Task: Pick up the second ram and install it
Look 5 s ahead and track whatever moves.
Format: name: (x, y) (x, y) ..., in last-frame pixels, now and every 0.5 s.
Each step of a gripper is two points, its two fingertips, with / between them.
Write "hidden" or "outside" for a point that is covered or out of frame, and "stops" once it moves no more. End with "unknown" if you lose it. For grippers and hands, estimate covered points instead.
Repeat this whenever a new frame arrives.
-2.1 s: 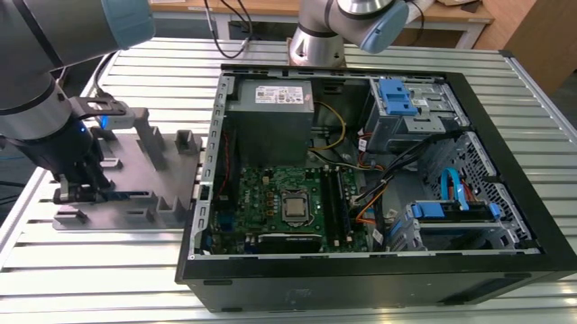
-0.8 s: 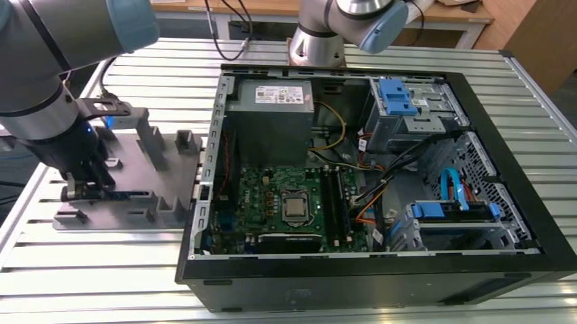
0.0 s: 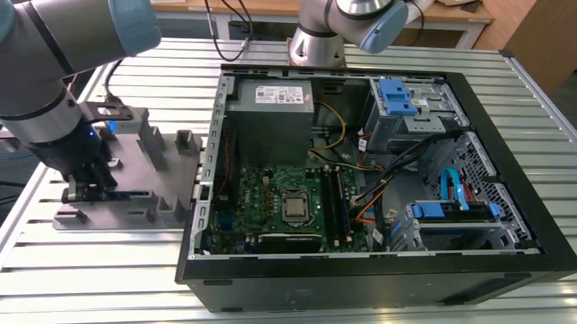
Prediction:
RAM stick: (107, 196) (108, 196) (108, 195) (108, 194) (108, 192) (108, 192) (108, 192) (108, 192) (106, 189) (104, 187) (102, 185)
gripper: (111, 186)/(108, 200) (112, 187)/(108, 200) (112, 187)/(108, 200) (111, 188)/(109, 199) (110, 193)/(110, 195) (110, 193)/(110, 195) (110, 193)/(110, 195) (110, 192)/(109, 194) (109, 190)/(108, 192) (106, 187)/(106, 189) (104, 184)/(103, 186)

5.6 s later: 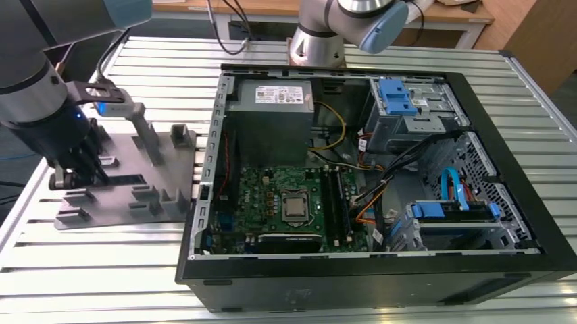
RAM stick: (100, 182) (98, 179) (96, 177) (94, 175) (92, 172) (90, 170) (88, 167) (87, 164) (85, 161) (83, 159) (81, 156)
gripper: (102, 182)/(101, 184) (100, 179)/(99, 181) (98, 177)/(97, 179) (96, 174)/(95, 177) (94, 172)/(94, 175) (92, 170)/(92, 172) (90, 167)/(89, 169) (88, 164)/(87, 167) (86, 161)/(85, 164) (83, 159)/(82, 161) (81, 156)/(80, 158)

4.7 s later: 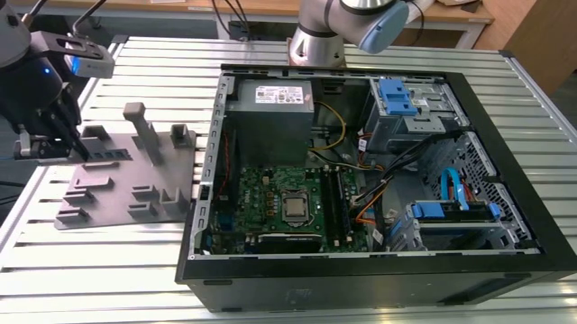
RAM stick: (82, 157) (81, 155) (79, 153) (78, 150) (76, 149) (75, 148) (74, 146) (72, 145) (69, 142) (66, 140) (63, 137)
gripper: (82, 157)/(81, 160) (80, 155)/(79, 157) (78, 152)/(77, 155) (77, 151)/(76, 153) (76, 150)/(75, 152) (75, 148)/(74, 151) (74, 147)/(73, 149) (73, 145)/(72, 148) (71, 142)/(70, 145) (68, 140)/(67, 142) (66, 137)/(65, 139)

